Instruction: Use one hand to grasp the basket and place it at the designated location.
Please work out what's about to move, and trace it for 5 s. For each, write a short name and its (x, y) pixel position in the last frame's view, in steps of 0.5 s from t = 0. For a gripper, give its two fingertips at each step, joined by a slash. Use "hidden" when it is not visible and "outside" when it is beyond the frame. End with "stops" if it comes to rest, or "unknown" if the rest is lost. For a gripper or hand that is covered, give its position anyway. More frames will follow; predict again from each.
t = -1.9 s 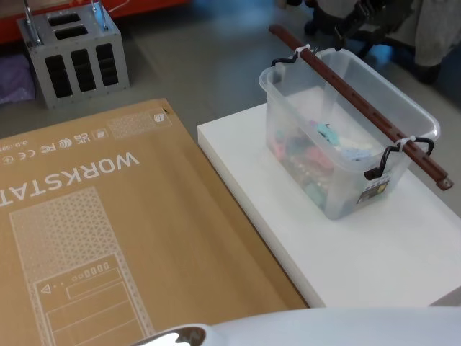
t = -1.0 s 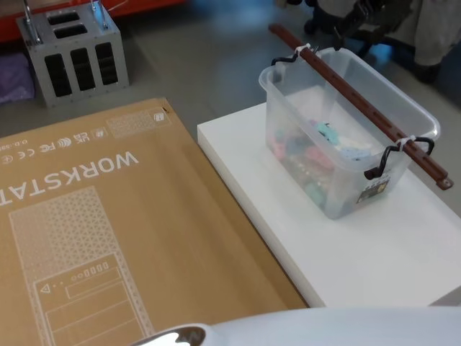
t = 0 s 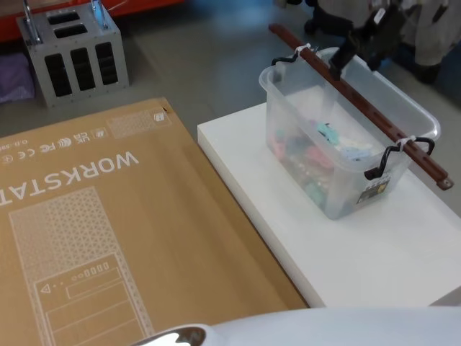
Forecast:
clear plastic basket with brown handle: (347, 130) (347, 130) (347, 130) (347, 130) (347, 130) (347, 130) (348, 130) (345, 121) (338, 98) (326, 80) (299, 82)
black two-finger gripper: (335, 77)/(373, 68) (333, 102)/(370, 92) (330, 116)/(367, 103) (326, 122)/(362, 110) (324, 120)/(359, 110) (334, 119)/(354, 114) (341, 117)/(351, 113) (344, 107)/(348, 105) (339, 86)/(344, 83) (330, 68)/(335, 65) (305, 68)/(309, 65)

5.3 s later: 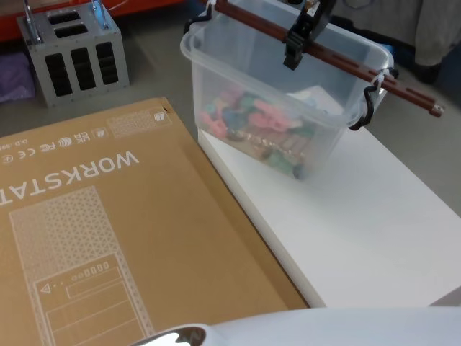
clear plastic basket with brown handle: (283, 83) (250, 98) (229, 123) (215, 144) (205, 163) (189, 184) (176, 202) (166, 217) (160, 227) (161, 230) (162, 234)
black two-finger gripper: (290, 68)/(294, 64) (259, 84)/(261, 79) (237, 105)/(239, 100) (222, 125)/(224, 119) (210, 143)/(212, 138) (198, 163)/(199, 158) (187, 182)/(188, 176) (179, 199)/(179, 193) (172, 210)/(172, 205) (173, 213)/(173, 207) (175, 218)/(175, 212)

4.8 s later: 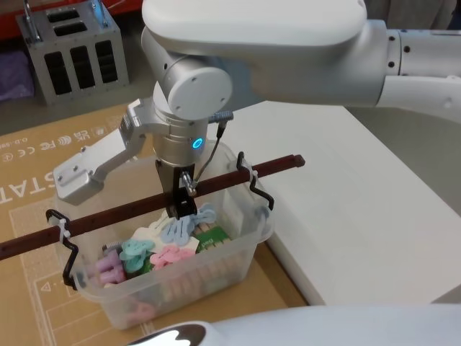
black two-finger gripper: (174, 217)/(174, 211) (176, 218)/(176, 213) (176, 218)/(176, 212) (171, 219)/(170, 213) (170, 219)/(169, 213) (172, 223)/(169, 212) (173, 227)/(164, 203) (173, 231)/(160, 194) (172, 230)/(155, 183) (171, 205)/(151, 157) (173, 192)/(156, 141)

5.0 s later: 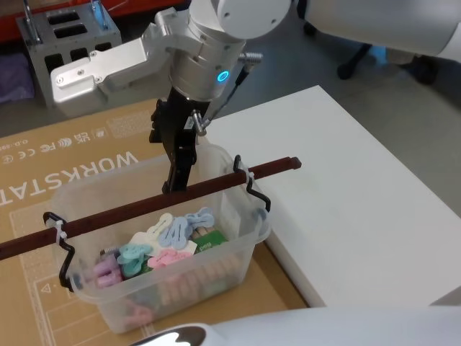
black two-finger gripper: (173, 192)/(156, 141) (175, 174)/(159, 123) (174, 182)/(157, 133) (169, 198)/(150, 149) (164, 211)/(144, 162) (164, 219)/(144, 169) (170, 225)/(150, 177) (174, 235)/(155, 187) (176, 239)/(160, 197) (174, 231)/(165, 206) (170, 219)/(169, 212)

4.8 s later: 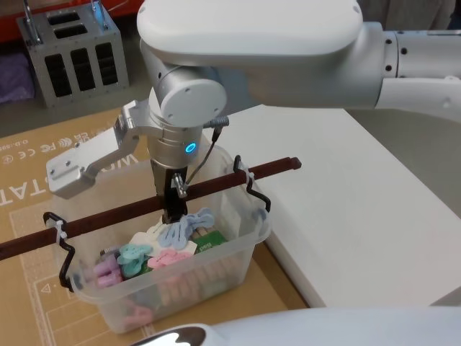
clear plastic basket with brown handle: (159, 236) (157, 230) (156, 215) (167, 189) (183, 156) (208, 124) (246, 106) (296, 98) (327, 99) (342, 106) (347, 120)
black two-finger gripper: (172, 223)/(170, 215) (168, 213)/(167, 207) (164, 197)/(165, 192) (174, 167)/(175, 161) (190, 139)/(192, 133) (217, 110)/(220, 105) (255, 91)/(258, 87) (300, 83)/(304, 79) (329, 85)/(334, 81) (344, 93)/(348, 90) (344, 106)/(349, 102)

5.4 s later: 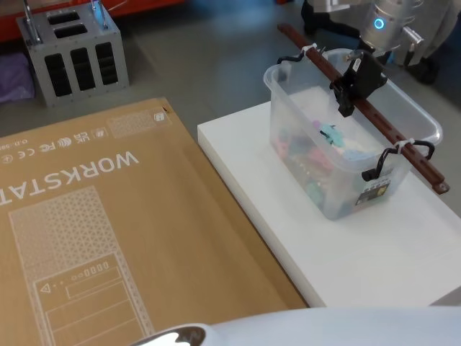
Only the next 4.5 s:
black two-finger gripper: (344, 115)/(349, 112) (343, 116)/(349, 113) (338, 119)/(350, 114) (331, 117)/(356, 108) (333, 101)/(362, 92) (335, 86)/(368, 76) (339, 70)/(377, 60) (351, 54)/(391, 44) stops

